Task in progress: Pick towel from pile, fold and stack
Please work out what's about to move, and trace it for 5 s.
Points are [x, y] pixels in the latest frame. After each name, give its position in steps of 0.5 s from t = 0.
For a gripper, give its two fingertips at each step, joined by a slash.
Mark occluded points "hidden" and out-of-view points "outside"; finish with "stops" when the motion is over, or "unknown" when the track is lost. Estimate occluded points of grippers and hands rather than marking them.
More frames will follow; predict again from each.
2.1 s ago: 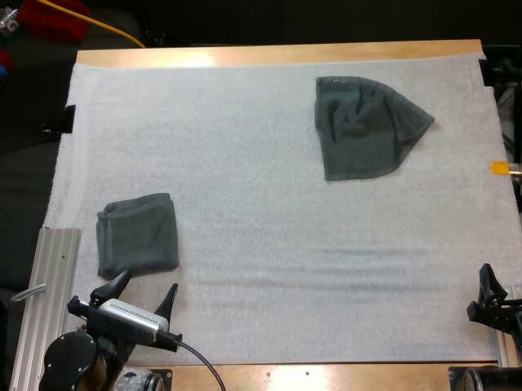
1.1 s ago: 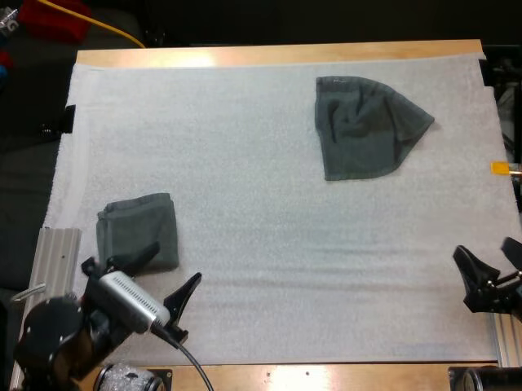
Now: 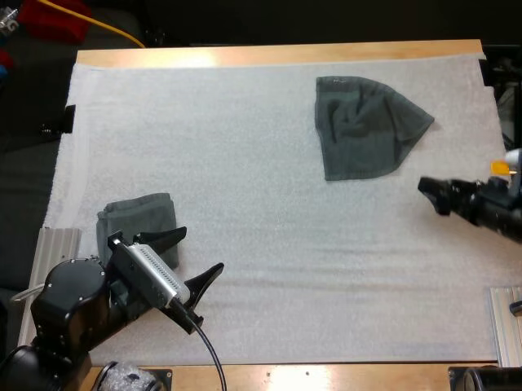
dark gray towel: [367, 127] [367, 127] [367, 127] [367, 127] [367, 128] [367, 128] [351, 138] [320, 183] [306, 228] [291, 230] [288, 231]
robot's right gripper: [424, 186]/[462, 176] [401, 146]/[436, 146] [385, 90]/[422, 93] [373, 116]/[407, 119] [380, 135]/[387, 136] [387, 123]/[387, 123] [361, 103]/[362, 103] [324, 149]/[325, 148] [283, 213]/[283, 213] [249, 212]/[267, 202] [265, 248]/[295, 227]

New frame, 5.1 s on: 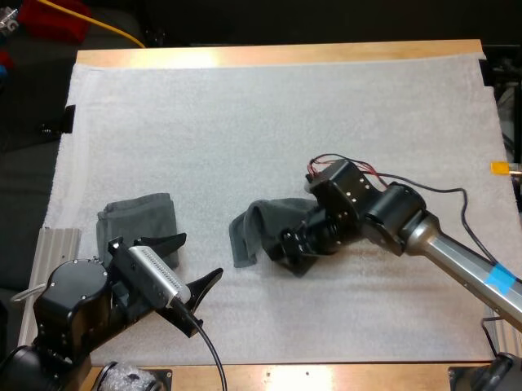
dark gray towel: [288, 231] [288, 231] [288, 231] [288, 231] [288, 230] [286, 232] [287, 238] [295, 243] [303, 248] [322, 243] [348, 220]
robot's left gripper: [190, 238]/[223, 267] [190, 238]/[223, 267] [190, 240]/[223, 268] [190, 244]/[222, 272] [190, 244]/[222, 272] [189, 244]/[222, 273] [189, 245]/[222, 273] [195, 254]/[226, 281] [197, 262]/[227, 289] [204, 267]/[232, 296] [212, 274]/[236, 305]
robot's right gripper: [274, 252]/[304, 229] [295, 282]/[324, 251] [292, 273]/[312, 254] [293, 279]/[312, 263] [299, 269]/[308, 261] [325, 262]/[326, 261] [365, 265]/[365, 264] [381, 257]/[382, 256] [361, 239]/[362, 237] [353, 194]/[354, 193] [378, 162]/[379, 161]

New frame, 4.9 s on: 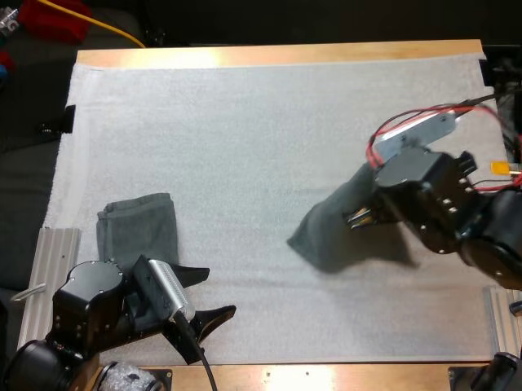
dark gray towel: [348, 226] [326, 228] [302, 234] [284, 228] [252, 217] [238, 222] [273, 198] [301, 187] [328, 173] [335, 169] [335, 169]
robot's left gripper: [212, 274]/[236, 305] [212, 274]/[236, 305] [212, 274]/[236, 305] [212, 274]/[236, 305] [212, 274]/[236, 305] [212, 276]/[236, 307] [211, 278]/[235, 308] [211, 278]/[235, 308] [211, 278]/[235, 308] [211, 278]/[235, 308] [201, 268]/[229, 295]
robot's right gripper: [379, 164]/[380, 163] [332, 185]/[333, 184] [257, 204]/[258, 203] [238, 190]/[239, 189] [231, 139]/[232, 138] [303, 189]/[304, 187] [357, 144]/[358, 143] [379, 122]/[381, 121] [399, 97]/[409, 89] [387, 121]/[430, 93] [391, 162]/[437, 141]

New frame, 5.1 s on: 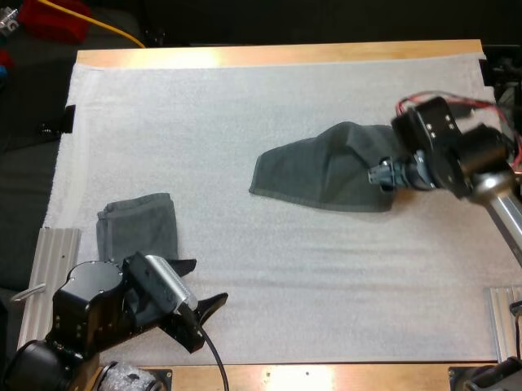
dark gray towel: [335, 169] [335, 169] [335, 169] [335, 169] [335, 169] [335, 169] [335, 169] [335, 169] [336, 169] [342, 173] [348, 177]
robot's left gripper: [200, 265]/[229, 292] [203, 253]/[233, 278] [207, 251]/[238, 273] [207, 255]/[237, 276] [205, 261]/[235, 282] [202, 271]/[232, 291] [202, 276]/[232, 295] [207, 267]/[236, 287] [211, 254]/[240, 277] [233, 217]/[262, 235] [256, 204]/[283, 217]
robot's right gripper: [394, 173]/[440, 153] [399, 217]/[447, 206] [387, 221]/[430, 223] [380, 208]/[416, 220] [369, 193]/[397, 209] [383, 194]/[393, 200] [380, 201]/[400, 214] [379, 191]/[398, 205] [382, 197]/[388, 202] [391, 204]/[392, 204] [396, 214]/[397, 214]

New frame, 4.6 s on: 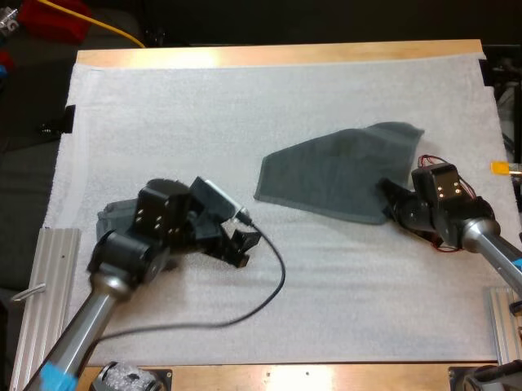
dark gray towel: [345, 174] [349, 178] [349, 178] [349, 178] [349, 178] [349, 177] [349, 177] [353, 184] [360, 196] [363, 200] [363, 200]
robot's left gripper: [239, 210]/[268, 227] [259, 203]/[286, 215] [266, 177]/[294, 185] [267, 189]/[293, 192] [271, 196]/[296, 196] [275, 197]/[291, 196] [287, 193]/[287, 193] [269, 164]/[269, 164] [269, 175]/[269, 175] [308, 219]/[308, 219] [285, 234]/[308, 265]
robot's right gripper: [393, 207]/[394, 207] [396, 214]/[397, 214] [396, 214]/[397, 214] [396, 214]/[397, 214] [396, 214]/[397, 214] [396, 214]/[397, 214] [394, 215]/[395, 215] [394, 191]/[395, 192] [414, 193]/[415, 193] stops

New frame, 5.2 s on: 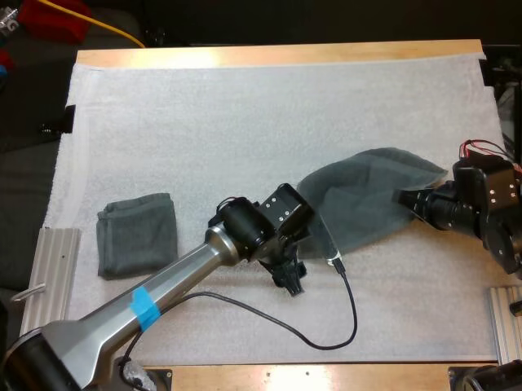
dark gray towel: [363, 200] [363, 200] [364, 200] [365, 202] [365, 202] [365, 200] [336, 216] [315, 248] [311, 284] [318, 283] [326, 262]
robot's left gripper: [293, 236]/[316, 267] [307, 242]/[327, 270] [317, 241]/[337, 266] [318, 245]/[336, 268] [325, 254]/[325, 254] [309, 236]/[309, 236] [277, 208]/[278, 209] [238, 226]/[238, 227] [247, 249]/[248, 250] [258, 244]/[258, 245] [263, 207]/[263, 208]
robot's right gripper: [415, 195]/[416, 195] [415, 195]/[416, 195] [416, 199]/[417, 199] [419, 201]/[420, 201] [421, 200]/[422, 200] [422, 198]/[424, 198] [394, 189]/[395, 189] [369, 228]/[370, 228] [352, 268]/[354, 267] [361, 270]/[362, 269] [359, 216]/[360, 215]

